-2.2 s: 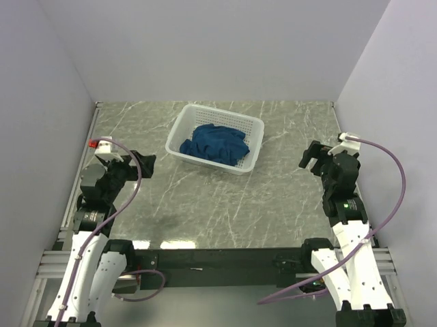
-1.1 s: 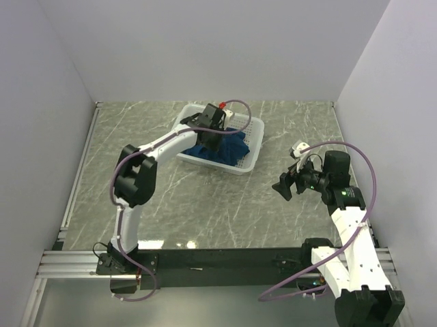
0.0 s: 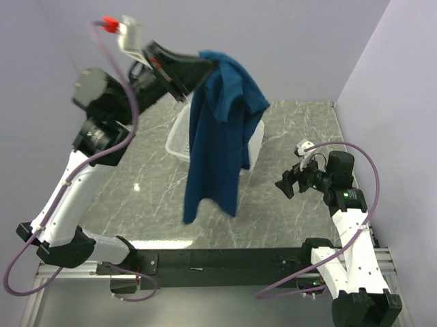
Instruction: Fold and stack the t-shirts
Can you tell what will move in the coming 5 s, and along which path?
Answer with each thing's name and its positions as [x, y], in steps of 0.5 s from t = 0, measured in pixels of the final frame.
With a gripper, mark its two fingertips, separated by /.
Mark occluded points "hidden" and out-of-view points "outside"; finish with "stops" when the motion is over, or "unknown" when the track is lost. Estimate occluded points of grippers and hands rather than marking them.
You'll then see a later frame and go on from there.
blue t-shirt with white print: [221, 129] [213, 174] [215, 187] [214, 195] stops
white perforated plastic basket: [215, 138] [215, 138] [215, 138] [215, 138] [216, 135] [237, 132] [305, 129] [327, 127] stops
robot's left gripper: [216, 59]/[216, 59] [216, 136]/[216, 136] [209, 162]/[219, 169] [157, 159]/[180, 162] [138, 166]/[163, 165] [138, 165]/[163, 165] [140, 165]/[165, 166] [141, 165]/[165, 166] [187, 183]/[203, 190] [219, 190]/[231, 197] [223, 186]/[223, 186]
robot's right gripper: [276, 182]/[292, 167] [276, 181]/[293, 167] [277, 181]/[293, 167] [256, 199]/[258, 175] [234, 174]/[233, 157] [241, 162]/[242, 160] [284, 156]/[286, 155] [297, 144]/[300, 143] [281, 133]/[299, 120] [258, 192]/[265, 173] [257, 202]/[260, 182]

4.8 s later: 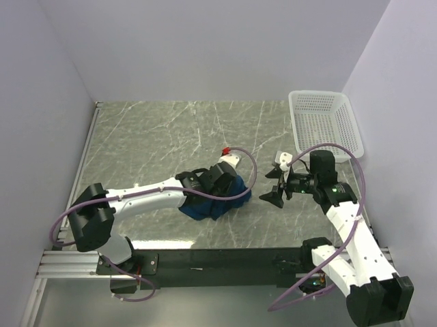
blue t-shirt with white print: [216, 195] [218, 193] [221, 191] [225, 186] [228, 184] [230, 159] [205, 152] [221, 181] [213, 173] [204, 164] [199, 159]
robot's left gripper: [224, 189]/[224, 189] [217, 184]/[217, 184] [197, 176]/[211, 181] [197, 203]/[212, 206] [217, 208]/[217, 208] [181, 157]/[181, 157] [131, 121]/[131, 121] [155, 146]/[155, 146] [152, 141]/[170, 132] [169, 166]/[186, 164] [162, 181]/[181, 177]
robot's right gripper: [259, 196]/[265, 176] [238, 196]/[240, 175] [235, 159]/[235, 159] [247, 147]/[247, 147] [249, 146]/[249, 146] [262, 125]/[262, 125] [290, 121]/[290, 121] [272, 144]/[272, 144] [255, 135]/[271, 128] [234, 194]/[238, 180] [234, 183]/[241, 173]

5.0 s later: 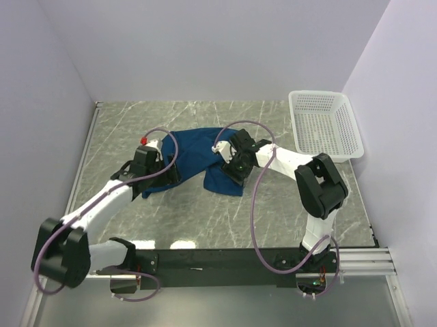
blue t-shirt with white print: [199, 159] [199, 159] [199, 159] [200, 169] [204, 180] [207, 183] [208, 184] [211, 181] [216, 177] [222, 173] [222, 172]
robot's left gripper: [162, 181]/[181, 177] [173, 181]/[186, 178] [178, 178]/[178, 178] [154, 119]/[154, 119] [139, 116]/[145, 110] [138, 148]/[149, 140] [160, 198]/[170, 189] [161, 197]/[170, 188] [161, 197]/[171, 188] [164, 197]/[173, 187] [170, 176]/[179, 170]
robot's right gripper: [234, 183]/[241, 173] [234, 183]/[239, 175] [237, 180]/[237, 179] [248, 183]/[248, 183] [281, 213]/[282, 210] [253, 181]/[257, 172] [227, 162]/[236, 159] [230, 167]/[230, 167] [248, 106]/[250, 105] [250, 156]/[256, 140] [250, 209]/[251, 192]

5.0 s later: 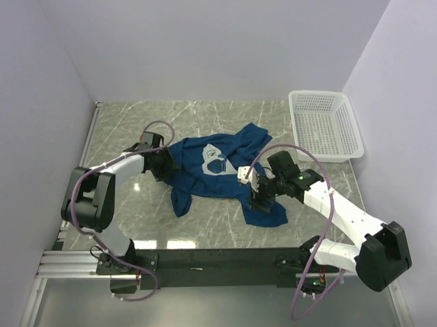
blue t-shirt with white print: [222, 172] [222, 172] [222, 172] [221, 170] [222, 172] [222, 172] [220, 171] [208, 170] [210, 172] stops
robot's left gripper: [169, 177]/[179, 171] [169, 157]/[181, 155] [175, 166]/[178, 166] [133, 111]/[149, 107] [157, 177]/[171, 171] [180, 209]/[195, 207] [179, 206]/[179, 206] [115, 184]/[125, 168] [129, 194]/[140, 179] [132, 195]/[142, 181] [134, 195]/[145, 181]
robot's right gripper: [250, 208]/[251, 192] [251, 206]/[252, 189] [251, 204]/[254, 188] [252, 203]/[255, 187] [262, 211]/[262, 195] [262, 212]/[263, 196] [262, 211]/[264, 195] [267, 208]/[268, 191] [263, 231]/[258, 214] [252, 233]/[248, 221] [249, 216]/[249, 216]

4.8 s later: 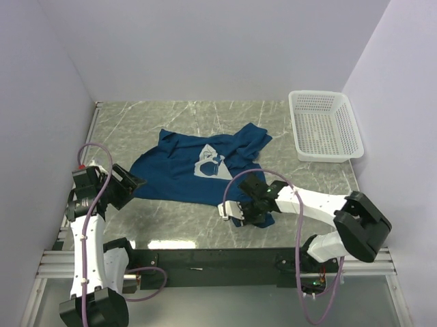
blue t-shirt with white print: [210, 172] [210, 178] [214, 185] [219, 192] [220, 193] [219, 193] [218, 193] [218, 193] [222, 193] [230, 194] [234, 194]
robot's left gripper: [133, 195]/[144, 181] [134, 195]/[145, 181] [136, 187]/[147, 173] [153, 158]/[168, 151] [164, 156]/[176, 153] [149, 150]/[151, 148] [142, 152]/[149, 146] [152, 158]/[161, 152] [152, 160]/[160, 155] [155, 162]/[164, 157] [170, 147]/[178, 143]
robot's right gripper: [248, 221]/[248, 221] [259, 234]/[259, 234] [261, 217]/[262, 196] [261, 175]/[274, 169] [259, 180]/[272, 175] [261, 179]/[273, 175] [259, 179]/[271, 174] [261, 181]/[271, 177] [284, 187]/[284, 187] [313, 202]/[313, 202] [305, 198]/[314, 193]

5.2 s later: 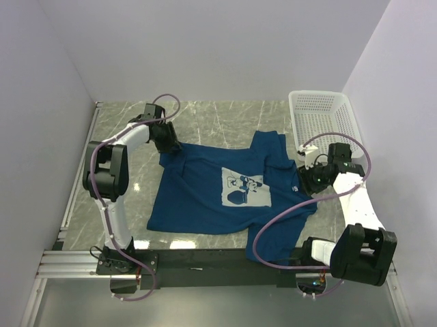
blue t-shirt with white print: [234, 194] [234, 194] [234, 194] [234, 194] [234, 194] [233, 193] [227, 187] [227, 187] [227, 187] [223, 190] [221, 191]
robot's left gripper: [172, 151]/[180, 148] [171, 147]/[174, 146] [151, 134]/[155, 129] [152, 135]/[157, 129] [161, 147]/[169, 144] [163, 134]/[163, 134] [135, 130]/[147, 123] [145, 187]/[155, 178] [154, 192]/[154, 192] [139, 195]/[140, 193] [133, 181]/[144, 167]
robot's right gripper: [299, 191]/[307, 187] [294, 191]/[302, 186] [293, 191]/[301, 186] [279, 185]/[285, 180] [272, 186]/[277, 181] [272, 185]/[278, 180] [272, 185]/[279, 179] [269, 181]/[274, 175] [269, 181]/[274, 175] [270, 179]/[276, 172] [261, 177]/[266, 169]

